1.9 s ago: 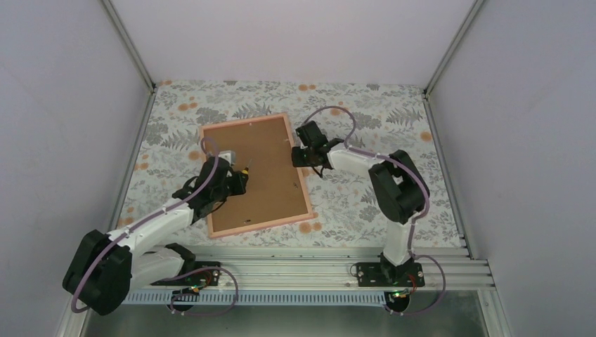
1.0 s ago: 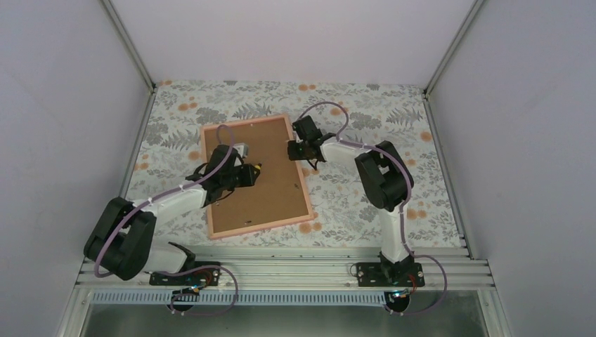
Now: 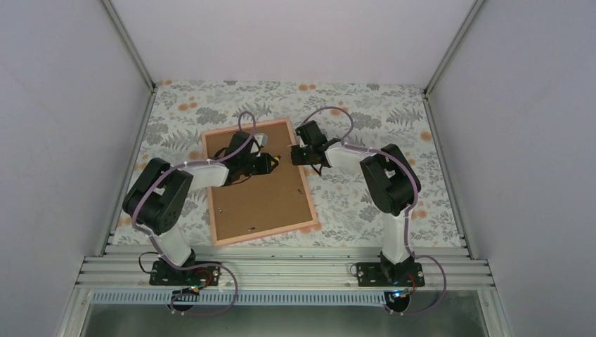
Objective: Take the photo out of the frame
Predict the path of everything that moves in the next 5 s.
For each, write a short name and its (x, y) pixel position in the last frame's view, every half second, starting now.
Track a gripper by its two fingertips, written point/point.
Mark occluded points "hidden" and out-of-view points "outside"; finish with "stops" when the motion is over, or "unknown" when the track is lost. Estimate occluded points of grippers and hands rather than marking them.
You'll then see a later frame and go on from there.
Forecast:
robot's left gripper: (274, 164)/(278, 163) (279, 162)/(282, 161) (280, 159)/(283, 158) (281, 157)/(284, 157) (274, 152)/(277, 151) (275, 157)/(279, 156) stops

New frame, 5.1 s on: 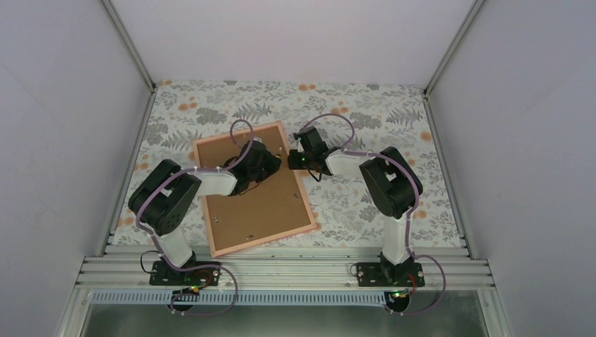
pink picture frame: (250, 185) (251, 186) (253, 186) (269, 179) (286, 174) (288, 173) (282, 173) (267, 170) (250, 165) stops
brown backing board: (250, 185) (251, 186) (253, 186) (269, 179) (286, 174) (288, 173) (282, 173) (267, 170) (250, 165) stops
yellow screwdriver: (277, 156) (272, 153) (262, 145) (247, 149) (238, 155) (240, 157) (243, 159) (243, 159) (239, 157) (241, 163) (246, 166)
robot's left gripper: (276, 162)/(279, 160) (270, 161)/(273, 159) (262, 150)/(264, 148) (246, 153)/(250, 151) (237, 159)/(240, 158) (238, 162)/(242, 161) (242, 165)/(245, 163) (242, 165)/(245, 164) (236, 162)/(240, 161) (241, 169)/(244, 167) (248, 171)/(252, 171)
robot's right gripper: (290, 160)/(291, 160) (290, 160)/(292, 160) (293, 161)/(294, 161) (312, 163)/(313, 163) (333, 169)/(335, 170) (325, 174)/(335, 179) (310, 199)/(322, 201) (273, 207)/(287, 207) (259, 203)/(274, 201) (296, 151)/(310, 151) (302, 140)/(315, 139)

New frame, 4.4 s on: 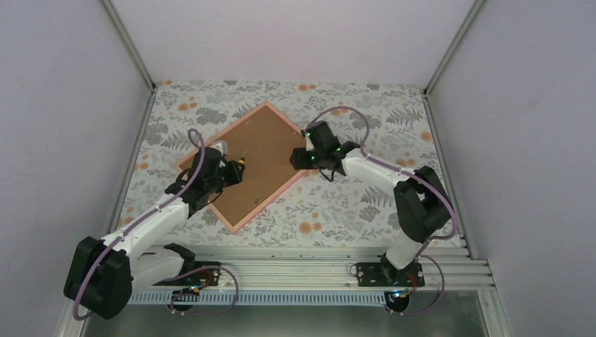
yellow screwdriver: (240, 163) (245, 166) (250, 169) (255, 171) (266, 180) (275, 182) (280, 181) (284, 179) (288, 178) (290, 175) (291, 173)
robot's left gripper: (239, 167)/(243, 166) (247, 171)/(251, 170) (250, 172)/(253, 171) (255, 175)/(258, 174) (265, 183)/(269, 183) (276, 184)/(280, 184) (279, 184)/(282, 185) (283, 183)/(286, 183) (288, 181)/(291, 182) (289, 178)/(292, 179) (290, 176)/(293, 176)
robot's right gripper: (290, 160)/(305, 160) (303, 138)/(316, 137) (304, 143)/(313, 142) (313, 151)/(317, 150) (318, 170)/(321, 170) (307, 183)/(312, 183) (304, 176)/(311, 176) stops

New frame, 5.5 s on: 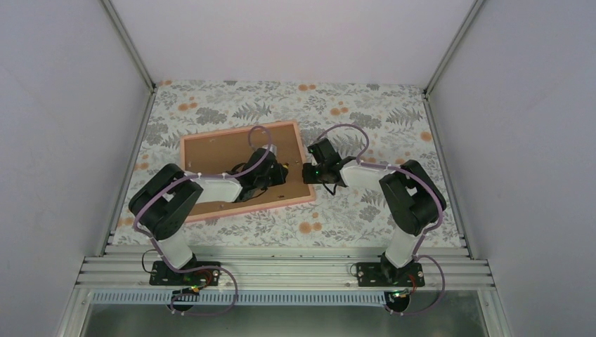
pink picture frame: (245, 169) (246, 170) (264, 171) (289, 162) (296, 161) stops
brown backing board: (245, 169) (246, 170) (264, 171) (289, 162) (296, 161) stops
yellow screwdriver: (284, 168) (282, 165) (259, 159) (218, 160) hidden hidden hidden (181, 175) hidden (177, 169) (177, 169)
robot's left gripper: (283, 172)/(287, 171) (281, 169)/(285, 168) (257, 165)/(261, 164) (217, 163)/(221, 161) (188, 172)/(191, 169) (174, 172)/(177, 170) (171, 168)/(175, 164) (169, 168)/(179, 161) (200, 168)/(215, 161) (219, 182)/(233, 178) (230, 186)/(243, 182)
robot's right gripper: (305, 175)/(306, 175) (306, 176)/(307, 176) (324, 180)/(326, 180) (348, 180)/(350, 180) (351, 178)/(357, 180) (347, 173)/(355, 175) (346, 175)/(355, 177) (345, 176)/(355, 178) (344, 179)/(357, 182) (345, 181)/(362, 185) (337, 168)/(354, 172)

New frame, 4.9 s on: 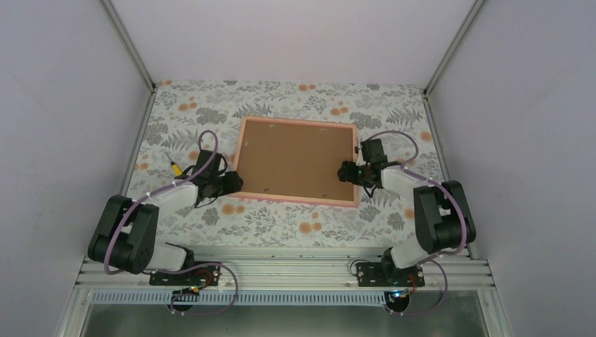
pink picture frame: (296, 161) (295, 157) (294, 156) (293, 157) (292, 157) (294, 158) (294, 158) (294, 158) (296, 157) (289, 154) (276, 147)
brown backing board: (296, 161) (295, 157) (294, 156) (293, 157) (292, 157) (294, 158) (294, 158) (294, 158) (296, 156) (289, 152) (277, 144)
robot's left gripper: (229, 186)/(242, 182) (231, 186)/(241, 184) (231, 187)/(236, 186) (230, 188)/(234, 187) (227, 189)/(231, 188) (228, 187)/(232, 186) (228, 186)/(232, 186) (226, 186)/(231, 185) (226, 175)/(231, 174) (193, 138)/(212, 133) (175, 144)/(195, 137)
robot's right gripper: (338, 173)/(355, 177) (335, 163)/(354, 167) (319, 172)/(339, 171) (292, 193)/(311, 181) (291, 207)/(305, 190) (292, 197)/(302, 182) (289, 189)/(297, 176) (293, 188)/(297, 180) (295, 181)/(298, 174) (287, 171)/(291, 163) (278, 161)/(282, 153)

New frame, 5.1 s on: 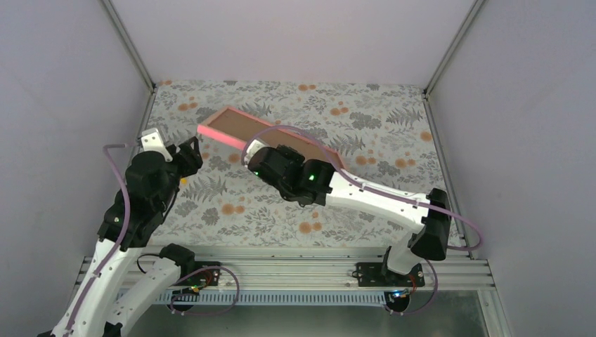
pink picture frame: (274, 145) (270, 153) (290, 163) (296, 165) (301, 173) (301, 179) (303, 181) (303, 181) (302, 180) (302, 180) (285, 181)
brown backing board: (275, 142) hidden hidden (310, 180) (308, 180) (308, 180) (308, 180) (308, 180) (307, 181) (303, 181) (287, 182)
landscape photo with white border: hidden hidden (289, 165) (310, 174) (311, 173) (312, 174) (313, 175) (313, 175) (308, 175) (304, 178) (287, 179)
robot's left gripper: (174, 146)/(195, 138) (169, 148)/(190, 140) (187, 153)/(207, 147) (229, 174)/(246, 169) (239, 184)/(255, 179) (247, 188)/(259, 185) (252, 190)/(264, 187) (249, 192)/(262, 189) (252, 193)/(266, 189) (252, 192)/(266, 189) (236, 193)/(252, 190)
robot's right gripper: (274, 157)/(279, 150) (254, 140)/(257, 137) (289, 120)/(293, 119) (322, 125)/(325, 126) (338, 142)/(341, 143) (343, 162)/(345, 162) (347, 161)/(355, 164) (346, 165)/(364, 170) (334, 174)/(354, 176) (329, 182)/(348, 183) (313, 188)/(330, 188)

